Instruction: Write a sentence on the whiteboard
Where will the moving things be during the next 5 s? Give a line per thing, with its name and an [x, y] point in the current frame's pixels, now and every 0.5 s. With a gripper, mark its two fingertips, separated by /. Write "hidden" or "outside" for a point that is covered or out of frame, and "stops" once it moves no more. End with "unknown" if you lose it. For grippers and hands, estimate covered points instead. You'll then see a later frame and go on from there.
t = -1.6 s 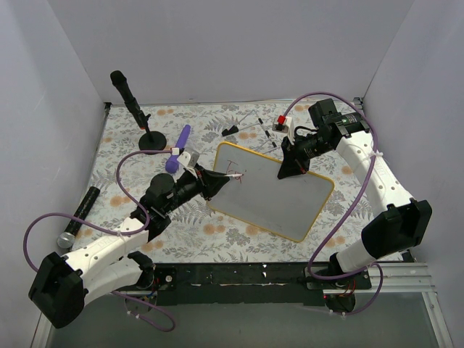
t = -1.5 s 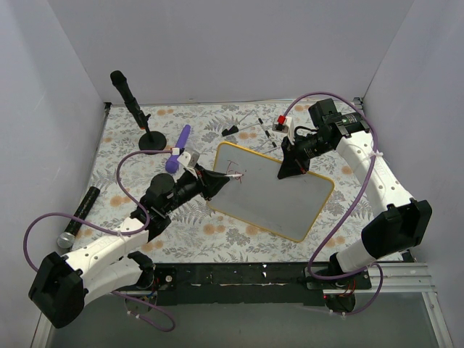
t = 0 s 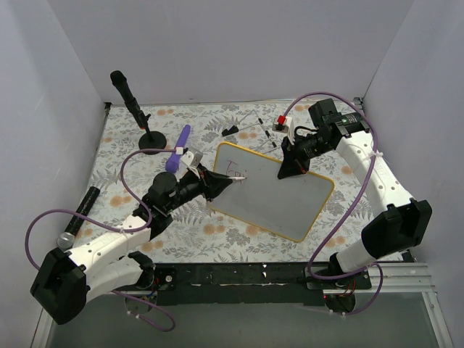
white marker with red tip: [234, 178] [235, 177] [235, 175] [237, 173] [237, 173] [237, 175] [235, 178] [235, 181] [239, 179] [243, 173] [246, 171]
robot's left gripper: [230, 178]/[231, 179] [230, 177]/[231, 177] [233, 176]/[234, 177] [233, 174]/[234, 175] [233, 173]/[234, 174] [232, 174]/[234, 175] [231, 179]/[232, 179] [232, 180]/[233, 181] [235, 182]/[236, 182] [236, 174]/[237, 175] [240, 169]/[242, 170]

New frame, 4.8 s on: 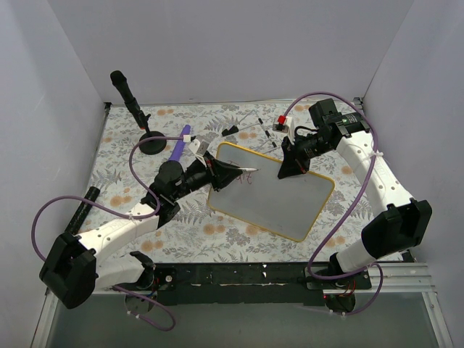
white marker with red tip: [246, 170] [245, 173] [240, 185] [240, 181] [243, 179] [245, 180] [245, 183] [244, 185] [241, 185] [230, 182] [224, 184]
robot's left gripper: [240, 169]/[241, 170] [239, 172]/[240, 173] [235, 184]/[237, 185] [236, 181]/[237, 182] [238, 178]/[239, 179] [240, 178]/[241, 179] [240, 182]/[241, 183] [241, 186]/[242, 187] [237, 182]/[238, 183] [225, 180]/[226, 181] [216, 185]/[217, 186]

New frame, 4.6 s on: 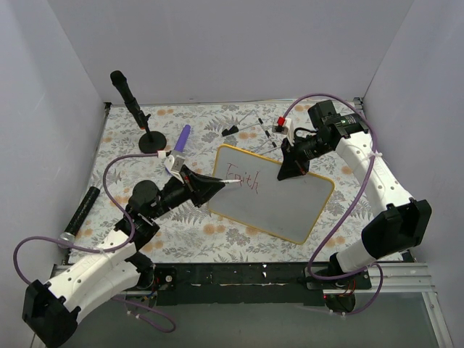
white marker with red tip: [228, 181] [224, 184] [224, 187] [237, 192] [253, 191] [258, 185] [258, 187] [258, 188] [257, 189] [256, 192] [253, 196]
robot's left gripper: [223, 181]/[224, 182] [216, 185]/[217, 186] [219, 187]/[220, 188] [230, 192]/[231, 193] [249, 190]/[250, 192] [254, 183]/[255, 184] [253, 186]/[255, 187] [251, 187]/[253, 189] [252, 190]/[253, 191] [256, 187]/[257, 188] [250, 195]/[252, 196]

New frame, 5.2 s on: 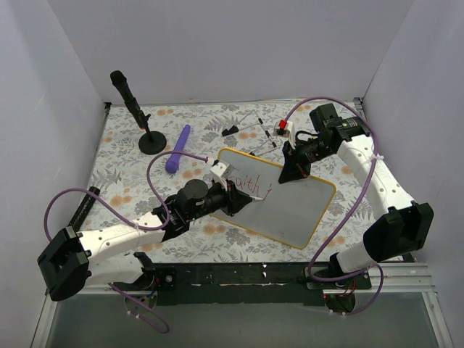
white marker with red tip: [252, 197] [258, 193] [262, 190] [261, 193] [259, 198] [261, 194] [264, 191] [265, 190] [263, 195] [259, 195] [247, 193]
robot's left gripper: [249, 196]/[251, 197] [256, 192]/[257, 193] [260, 188]/[261, 190] [259, 189]/[260, 191] [255, 197]/[256, 198] [257, 189]/[258, 189] [260, 187]/[261, 188] [261, 188]/[262, 189] [260, 194]/[261, 195] [257, 191]/[258, 193] [241, 188]/[242, 189]

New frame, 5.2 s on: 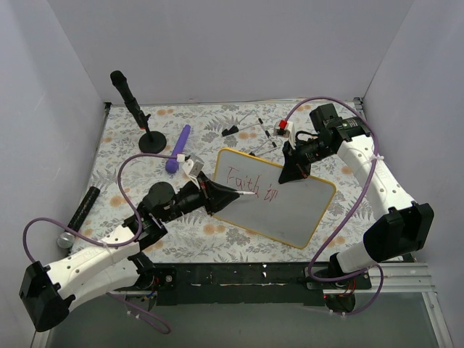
white marker with red tip: [242, 192] [241, 196] [250, 205] [253, 209] [255, 210] [263, 215] [267, 208] [272, 200] [274, 196] [272, 197] [272, 200]
robot's left gripper: [237, 192]/[238, 193] [235, 196]/[236, 197] [245, 204]/[246, 205] [248, 208]/[249, 209] [249, 208]/[250, 209] [259, 215]/[260, 216] [268, 209]/[270, 211] [272, 197]/[273, 198] [271, 195]/[272, 196] [270, 196]/[272, 197] [269, 199]/[271, 200]

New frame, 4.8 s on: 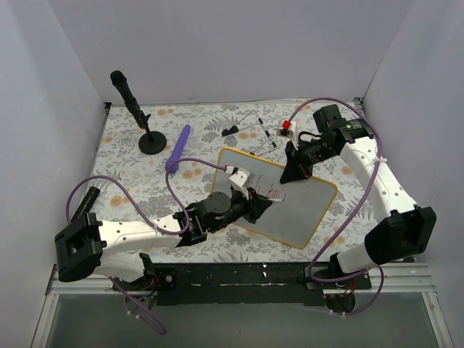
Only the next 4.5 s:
white marker with red tip: [270, 200] [274, 199] [277, 195] [277, 195] [276, 198] [274, 200] [274, 201] [280, 197] stops
robot's left gripper: [269, 199]/[271, 200] [273, 197]/[275, 198] [275, 194]/[276, 195] [275, 195]/[276, 196] [271, 203]/[272, 204] [266, 203]/[267, 204] [272, 199]/[274, 200] [278, 196]/[279, 197] stops

